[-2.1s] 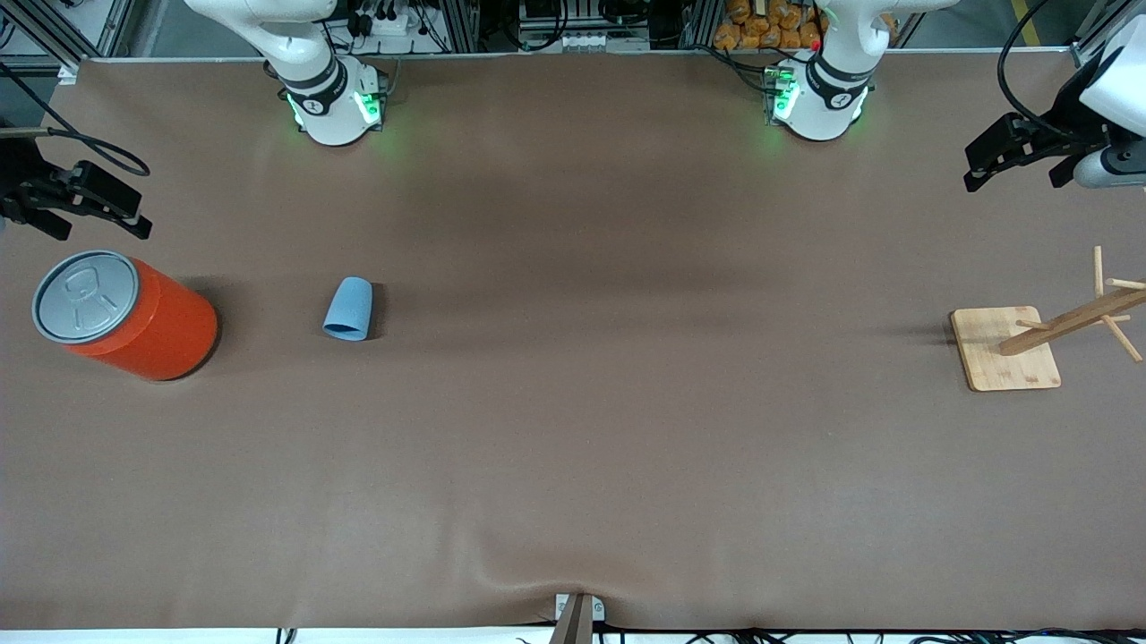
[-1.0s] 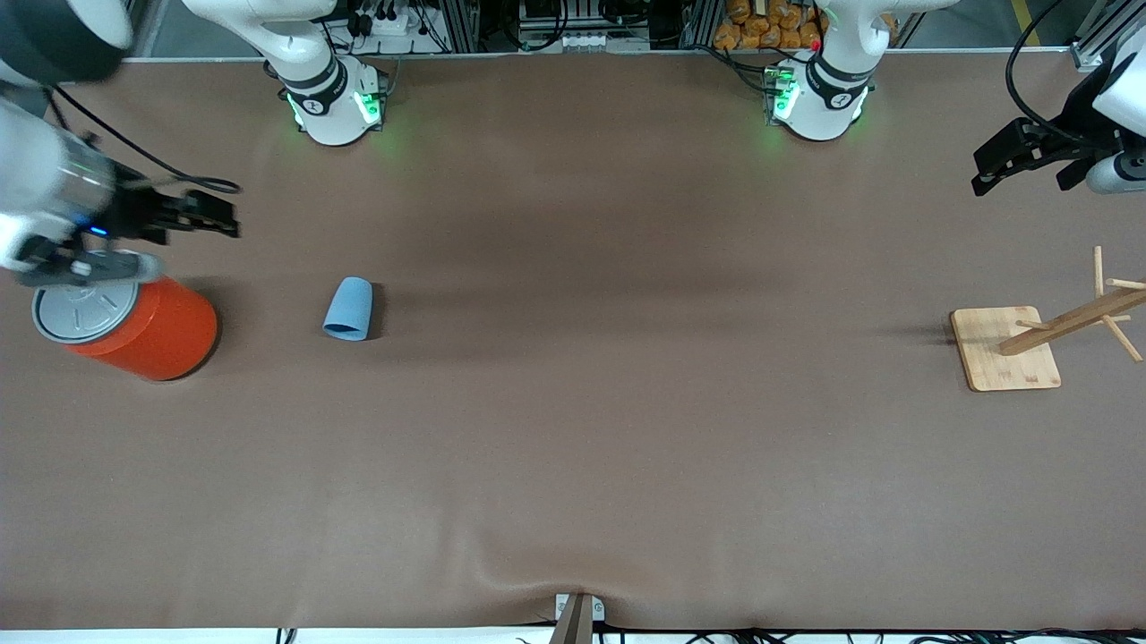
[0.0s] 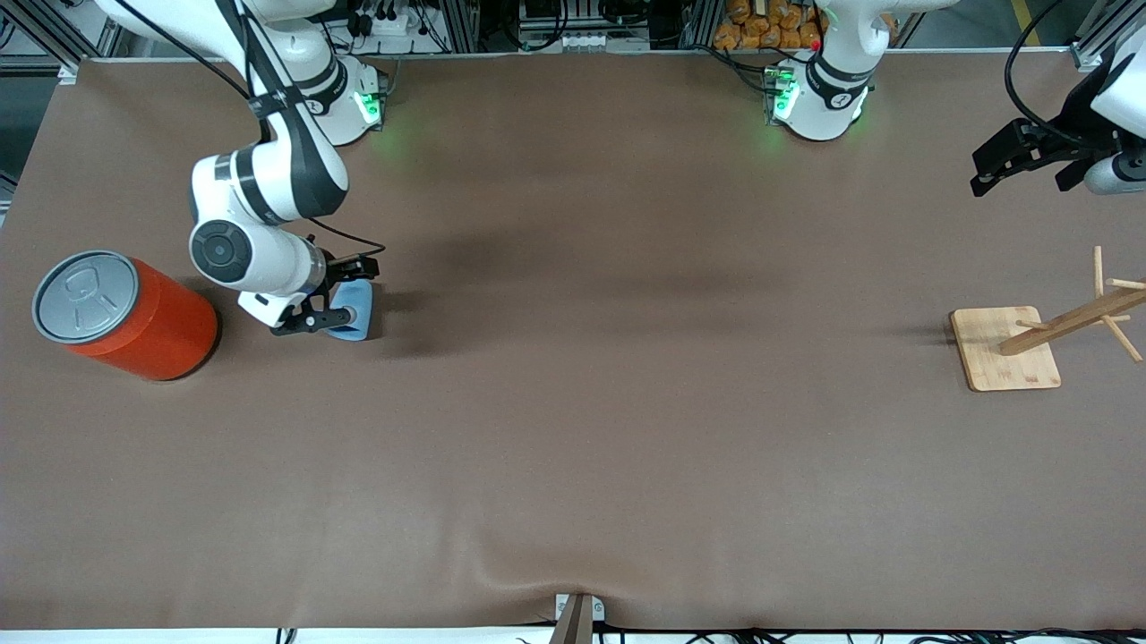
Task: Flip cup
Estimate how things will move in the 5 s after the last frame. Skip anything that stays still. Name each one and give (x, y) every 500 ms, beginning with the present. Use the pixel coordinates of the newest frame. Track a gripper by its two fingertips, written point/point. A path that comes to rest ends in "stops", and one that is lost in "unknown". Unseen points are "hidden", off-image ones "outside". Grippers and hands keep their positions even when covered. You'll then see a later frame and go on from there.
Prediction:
light blue cup: (349, 310) (349, 310) (349, 310) (389, 318) (477, 318) (577, 313) (612, 303) (613, 301) (615, 305) stops
robot's left gripper: (977, 191)/(1055, 185) (987, 191)/(1069, 187) (988, 193)/(1070, 189) (958, 191)/(1039, 186) (961, 191)/(1040, 186) (960, 198)/(1036, 193) (901, 261)/(960, 258) (835, 317)/(882, 315) (790, 331)/(829, 332) (757, 330)/(786, 332) (714, 336)/(735, 338)
robot's right gripper: (320, 283)/(368, 274) (322, 297)/(368, 290) (327, 308)/(368, 304) (340, 317)/(381, 316) (507, 332)/(545, 311) (596, 336)/(607, 301) (609, 314)/(612, 282) (608, 316)/(611, 283) (607, 318)/(612, 279) (608, 319)/(614, 279) (556, 299)/(578, 254)

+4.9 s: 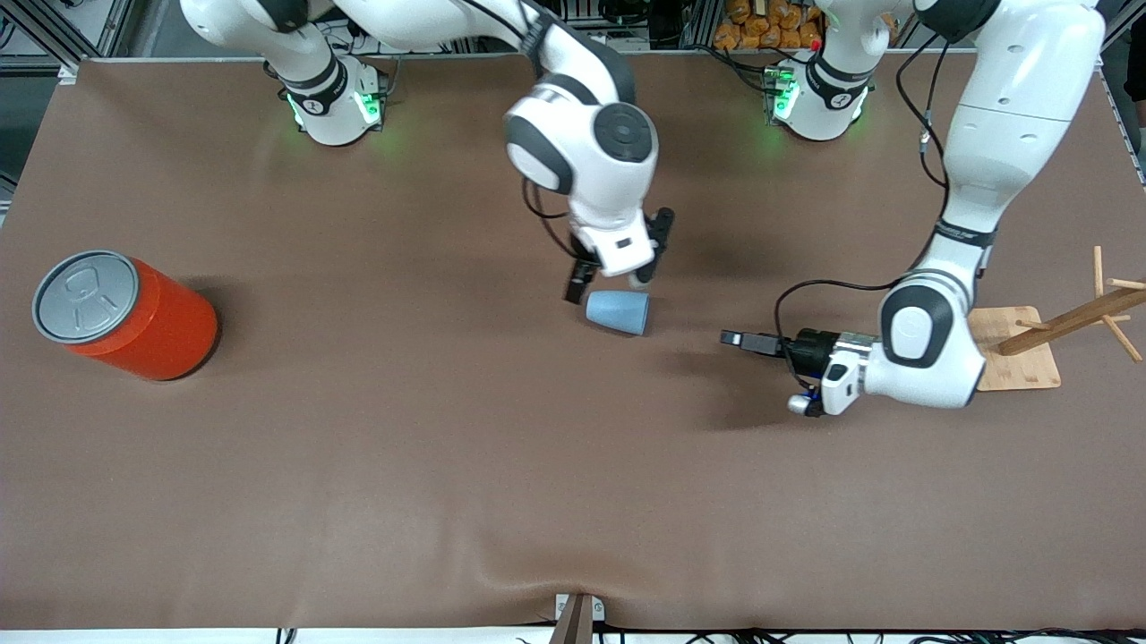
light blue cup: (618, 311) (618, 311) (618, 311) (618, 311) (619, 314) (629, 321) (655, 327) (677, 329) hidden hidden (865, 354)
robot's left gripper: (722, 336)/(743, 339) (670, 320)/(684, 326) (648, 318)/(659, 325) (630, 313)/(639, 317) (624, 315)/(625, 315) (627, 334)/(628, 333) (658, 336)/(659, 335) (673, 335)/(676, 335) (754, 361)/(757, 361) (849, 358)/(853, 358) (848, 359)/(851, 359)
robot's right gripper: (573, 298)/(592, 254) (371, 333)/(418, 290) (230, 343)/(289, 309) (152, 277)/(221, 278) (95, 198)/(166, 207) (91, 220)/(168, 222) stops

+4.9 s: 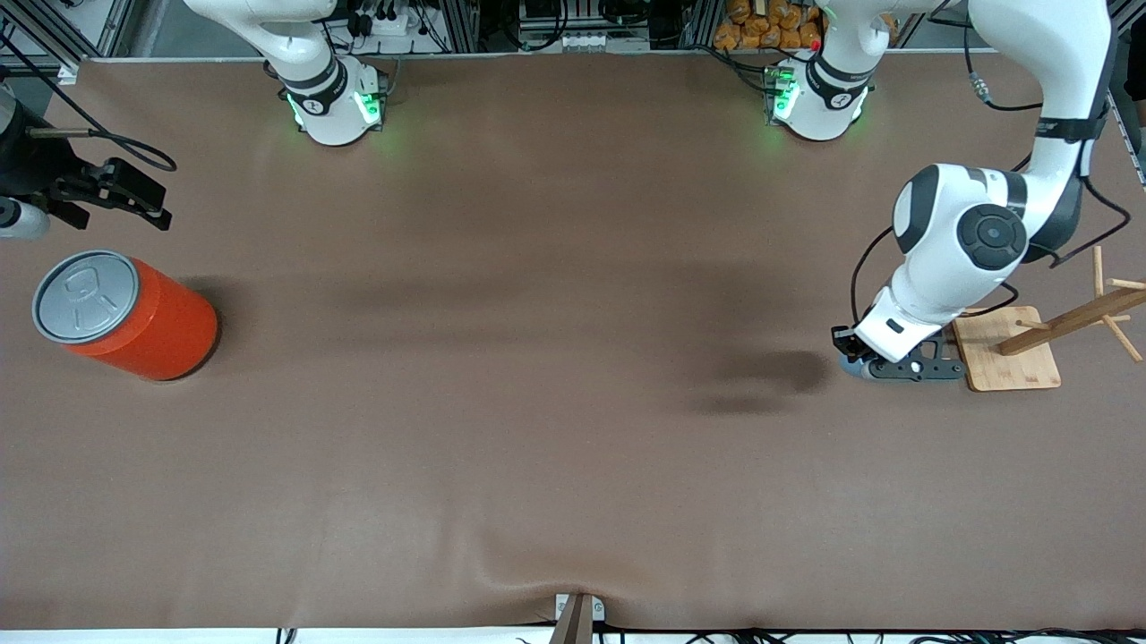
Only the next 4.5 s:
robot's left gripper: (851, 358)/(854, 358) (839, 360)/(842, 360) (838, 360)/(841, 360) (828, 365)/(860, 365) (842, 361)/(897, 360) (879, 336)/(940, 332) (938, 280)/(1010, 273) (978, 260)/(1057, 254) (993, 247)/(1071, 240) (989, 220)/(1066, 209)

